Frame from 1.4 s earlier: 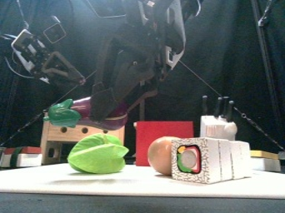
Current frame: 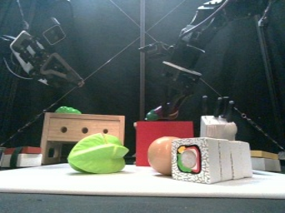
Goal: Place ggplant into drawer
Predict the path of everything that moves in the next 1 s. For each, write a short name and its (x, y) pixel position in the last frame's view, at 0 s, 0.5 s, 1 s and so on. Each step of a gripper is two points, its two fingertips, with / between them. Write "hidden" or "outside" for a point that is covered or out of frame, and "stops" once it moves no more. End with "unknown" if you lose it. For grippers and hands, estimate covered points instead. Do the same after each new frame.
right gripper: (165, 117)/(169, 117) (166, 130)/(170, 129) (163, 133)/(173, 130)

